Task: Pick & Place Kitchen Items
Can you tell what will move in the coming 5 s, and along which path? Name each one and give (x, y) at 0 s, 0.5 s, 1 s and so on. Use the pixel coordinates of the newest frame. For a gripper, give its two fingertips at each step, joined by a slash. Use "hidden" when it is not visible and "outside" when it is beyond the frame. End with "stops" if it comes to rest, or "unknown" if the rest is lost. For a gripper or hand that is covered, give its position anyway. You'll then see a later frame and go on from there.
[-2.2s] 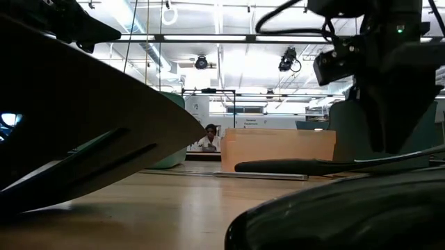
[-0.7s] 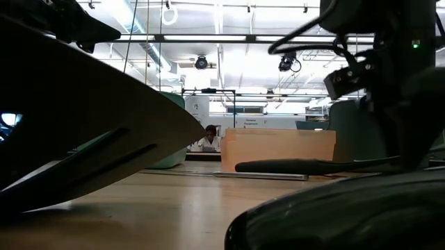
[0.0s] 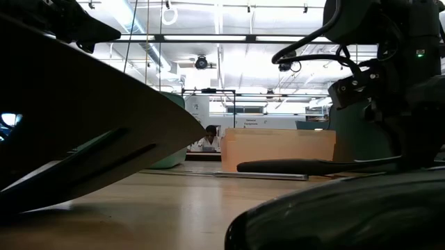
black serving spoon: (350, 164) (347, 103) (352, 50) (383, 31) (396, 26) (379, 40) (351, 40) (343, 74) (339, 99) (339, 118) (339, 127)
robot's right gripper: (414, 178)/(407, 176) (378, 136)/(372, 136) (348, 46)/(343, 51) outside (365, 2)/(361, 9) (359, 11)/(356, 18) (330, 30)/(332, 33) (333, 84)/(336, 85) (340, 113)/(343, 113) (344, 135)/(347, 135) (339, 138)/(347, 137)

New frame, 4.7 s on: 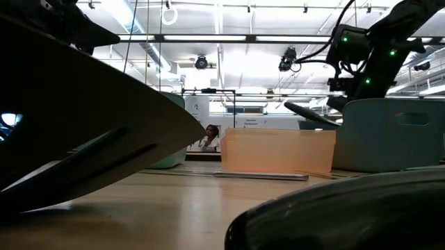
robot's left gripper: (120, 42)/(119, 41) (119, 44)/(118, 43) (119, 44)/(118, 43) (119, 44)/(118, 43) (119, 46)/(119, 45) (121, 53)/(121, 53) (122, 52)/(121, 52) (122, 52)/(121, 52) (122, 52)/(121, 52) (125, 33)/(125, 32) (121, 24)/(120, 23)
robot's right gripper: (343, 138)/(347, 137) (334, 133)/(342, 132) (316, 77)/(318, 82) (366, 74)/(362, 84) (395, 89)/(386, 95) (392, 108)/(382, 109) (380, 120)/(378, 120) (370, 120)/(369, 121) (358, 96)/(355, 99) outside outside

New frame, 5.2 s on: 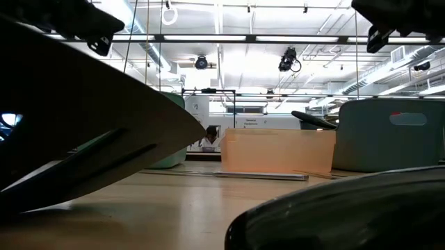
black slotted spatula: (76, 121) (76, 121) (76, 121) (76, 121) (76, 121) (76, 123) (74, 53) hidden hidden (54, 16) (122, 0)
robot's left gripper: (124, 29)/(123, 28) (58, 27)/(54, 24) outside outside outside outside outside outside outside outside outside
robot's right gripper: (352, 3)/(352, 3) (359, 5)/(359, 5) (362, 6)/(361, 7) (361, 10)/(361, 11) (361, 15)/(360, 15) (360, 16)/(359, 17) (360, 16)/(359, 17) (360, 16)/(359, 17) (360, 17)/(359, 18) stops

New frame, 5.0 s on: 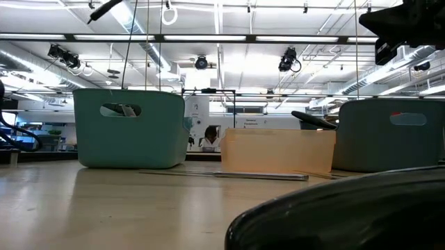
black slotted spatula: (122, 0) (142, 34) (142, 65) (135, 90) (132, 110) (131, 117) stops
robot's left gripper: outside (136, 31)/(133, 35) (130, 41)/(125, 45) (129, 71)/(123, 73) (126, 94)/(120, 97) (128, 96)/(117, 101) (133, 70)/(124, 77) (122, 9)/(121, 8) outside (127, 21)/(127, 21) (124, 41)/(123, 41)
robot's right gripper: (360, 20)/(359, 21) (360, 25)/(359, 25) (360, 26)/(359, 27) (360, 26)/(359, 27) (359, 26)/(359, 27) (359, 27)/(359, 28) (360, 27)/(359, 28) (359, 30)/(359, 30) (359, 30)/(359, 30) (359, 27)/(359, 28) (357, 30)/(357, 31)

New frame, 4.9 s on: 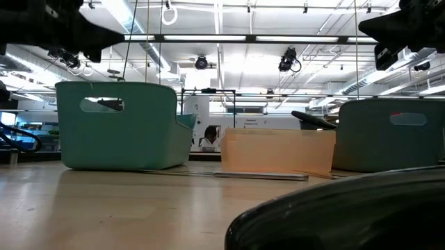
silver table knife: (224, 175) (224, 175) (224, 175) (224, 175) (224, 175) (224, 175) (224, 175) (225, 177) (230, 180) (235, 182) (241, 186)
robot's left gripper: (124, 40)/(124, 40) (120, 36)/(120, 36) (120, 35)/(120, 35) (120, 34)/(120, 33) (120, 34)/(120, 33) (120, 34)/(120, 33) (120, 34)/(120, 33) (115, 16)/(114, 15) (108, 3)/(106, 1) (120, 2)/(119, 2) (117, 47)/(117, 47)
robot's right gripper: (359, 28)/(359, 28) (344, 33)/(344, 33) (310, 37)/(305, 47) (277, 102)/(275, 106) (276, 140)/(276, 140) (284, 173)/(283, 167) (291, 182)/(288, 178) (309, 190)/(304, 187) (327, 195)/(321, 192) (332, 197)/(325, 194) (358, 201)/(347, 196)

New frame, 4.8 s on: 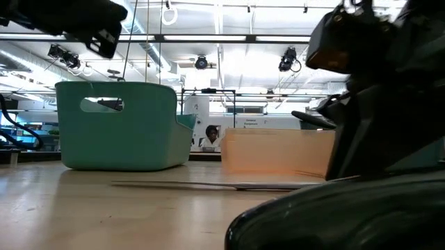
silver table knife: (241, 185) (243, 186) (243, 186) (243, 186) (245, 186) (249, 187) (251, 186) (258, 185) (268, 182) (306, 125) hidden
robot's left gripper: (123, 15)/(122, 14) (118, 122)/(117, 122) (121, 160)/(120, 160) (120, 184)/(119, 184) (114, 206)/(114, 206) (110, 219)/(110, 219) (105, 221)/(105, 221) (109, 215)/(107, 216) (95, 137)/(89, 138) (88, 107)/(83, 107) (68, 116)/(66, 116)
robot's right gripper: (358, 203)/(346, 198) (357, 200)/(346, 196) (356, 200)/(345, 195) (354, 199)/(343, 194) (355, 198)/(343, 194) (371, 209)/(345, 200) (378, 213)/(364, 209) (375, 212)/(363, 208) (369, 180)/(359, 179) (364, 129)/(352, 133) outside

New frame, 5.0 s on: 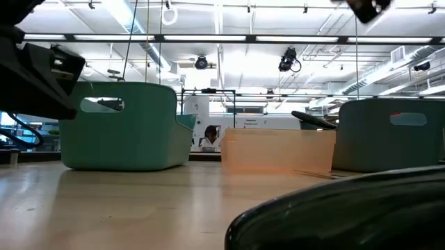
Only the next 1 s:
robot's right gripper: outside (283, 27)/(286, 33) (291, 107)/(295, 110)

